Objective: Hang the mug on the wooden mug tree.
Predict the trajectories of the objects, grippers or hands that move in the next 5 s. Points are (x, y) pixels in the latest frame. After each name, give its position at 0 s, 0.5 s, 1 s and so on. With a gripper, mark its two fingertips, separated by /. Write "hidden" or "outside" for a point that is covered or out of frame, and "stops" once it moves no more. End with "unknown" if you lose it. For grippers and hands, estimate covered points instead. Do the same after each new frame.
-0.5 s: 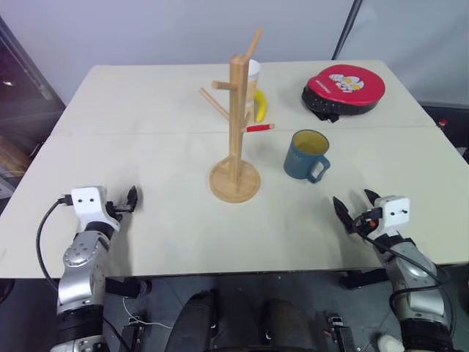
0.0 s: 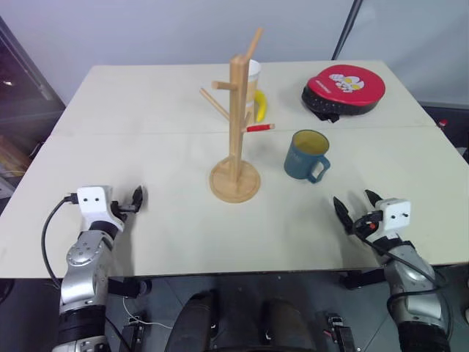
blue mug with yellow interior: (304, 155) (304, 155) (304, 155) (304, 155) (304, 155) (299, 166) (268, 189) (259, 155) (242, 153) (247, 158) (255, 160)
left gripper: (102, 188)/(140, 186) (152, 189)/(182, 202) (202, 190)/(225, 218) (224, 186)/(244, 220) (227, 189)/(246, 223) (227, 184)/(245, 219) (215, 185)/(234, 217) (210, 172)/(231, 205) (215, 164)/(238, 197) (188, 163)/(214, 187) (155, 163)/(184, 176)
right gripper: (333, 197)/(365, 189) (322, 187)/(355, 182) (310, 177)/(345, 175) (313, 168)/(347, 170) (311, 166)/(337, 171) (319, 167)/(325, 165) (287, 170)/(291, 164) (277, 133)/(280, 127) (256, 131)/(259, 125) (276, 147)/(286, 137) (302, 164)/(321, 150)

